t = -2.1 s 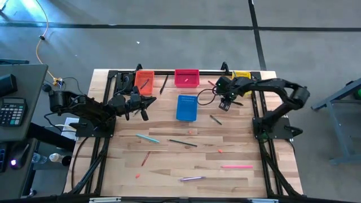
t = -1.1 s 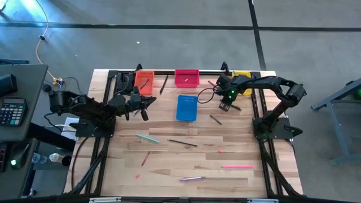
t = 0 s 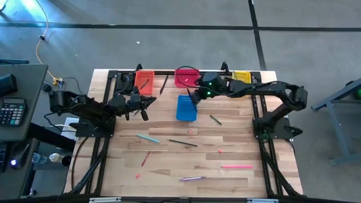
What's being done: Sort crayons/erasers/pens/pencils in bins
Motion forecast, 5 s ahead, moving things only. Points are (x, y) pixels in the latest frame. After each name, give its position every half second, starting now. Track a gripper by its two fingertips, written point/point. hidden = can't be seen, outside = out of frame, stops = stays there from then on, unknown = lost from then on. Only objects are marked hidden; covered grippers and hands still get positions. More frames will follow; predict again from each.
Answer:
black pen: (192, 100) (189, 106) (187, 110) stops
robot's left gripper: (156, 98)/(157, 98) (157, 98)/(157, 98) (157, 98)/(157, 98) (157, 98)/(157, 98) (157, 98)/(157, 98) (158, 99)/(158, 99) (168, 111)/(168, 111) (162, 123)/(162, 123) (147, 107)/(147, 107) (144, 102)/(145, 104) (139, 105)/(142, 107)
robot's right gripper: (189, 95)/(190, 95) (183, 101)/(184, 100) (184, 104)/(185, 104) (183, 104)/(185, 103) (186, 102)/(187, 102) (197, 102)/(197, 102) (207, 101)/(207, 101) stops

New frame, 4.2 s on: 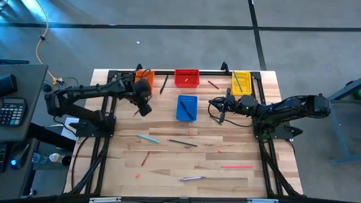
dark pencil: (143, 106) (143, 106) (143, 106) (143, 106) (145, 108) (149, 111) (151, 109) (156, 109) (162, 108) (168, 108) (168, 107)
robot's left gripper: (145, 103)/(145, 104) (141, 102)/(143, 105) (140, 107)/(142, 109) (140, 109)/(141, 110) (142, 111)/(142, 111) (146, 113)/(146, 113) (148, 110)/(148, 110) (151, 103)/(151, 103) (159, 104)/(159, 104) (165, 106)/(165, 106) (166, 105)/(166, 105)
robot's right gripper: (208, 101)/(208, 101) (208, 101)/(208, 101) (208, 101)/(208, 101) (208, 101)/(208, 101) (208, 101)/(208, 101) (208, 101)/(208, 101) (206, 101)/(206, 101) (201, 101)/(201, 101) (191, 109)/(192, 106) (179, 114)/(179, 111) (177, 115)/(177, 113)

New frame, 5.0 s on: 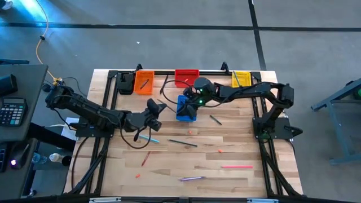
dark pencil: (168, 107) (168, 107) (168, 106) (178, 102) (200, 93) (222, 85) (233, 78) (236, 76) (236, 75) (238, 77) (240, 80)
robot's left gripper: (167, 105)/(167, 105) (167, 105)/(167, 105) (168, 105)/(168, 106) (165, 102)/(166, 107) (160, 98)/(161, 101) (160, 93)/(160, 93) stops
robot's right gripper: (177, 115)/(177, 113) (177, 115)/(177, 114) (177, 114)/(177, 114) (180, 106)/(180, 105) (198, 92)/(198, 92) (227, 81)/(228, 81) (239, 80)/(239, 79) (238, 82)/(238, 81) (238, 81)/(238, 81) (241, 85)/(241, 85) (243, 87)/(243, 87)

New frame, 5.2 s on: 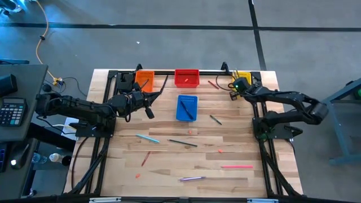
robot's right gripper: (243, 89)/(243, 89) (242, 89)/(244, 89) (241, 90)/(245, 89) (239, 83)/(242, 82) (233, 87)/(234, 86) (231, 88)/(234, 88) (231, 88)/(233, 88) (231, 87)/(232, 87) (230, 86)/(231, 86) stops

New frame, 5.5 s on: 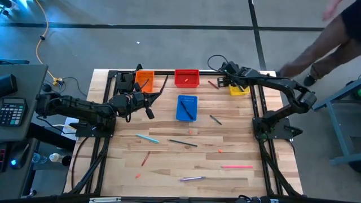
robot's right gripper: (226, 82)/(233, 81) (219, 83)/(220, 82) (208, 102)/(208, 102) (213, 113)/(213, 112) (215, 101)/(220, 97) (215, 87)/(218, 83) (213, 87)/(217, 83) (215, 88)/(218, 86) (216, 89)/(218, 87) (216, 89)/(217, 88) (213, 82)/(214, 82)

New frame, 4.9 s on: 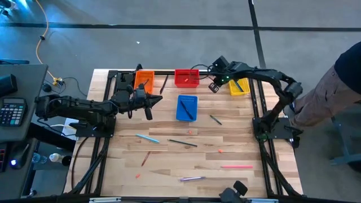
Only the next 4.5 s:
red crayon: (213, 80) (204, 86) (199, 96) (197, 102) (197, 105) (197, 105) (197, 105) (194, 100) (168, 80) hidden
robot's left gripper: (163, 97)/(163, 98) (163, 98)/(163, 98) (180, 102)/(180, 104) (192, 98)/(192, 104) (197, 98)/(197, 104) (197, 100)/(197, 102) (197, 101)/(197, 101) (193, 96)/(193, 96) (166, 79)/(166, 79) (150, 75)/(150, 75)
robot's right gripper: (215, 83)/(215, 83) (204, 89)/(204, 89) (197, 99)/(197, 98) (196, 104)/(196, 104) (196, 106)/(196, 105) (196, 107)/(196, 106) (196, 108)/(196, 105) (195, 108)/(196, 101) (195, 106)/(196, 102) (196, 105)/(196, 104)

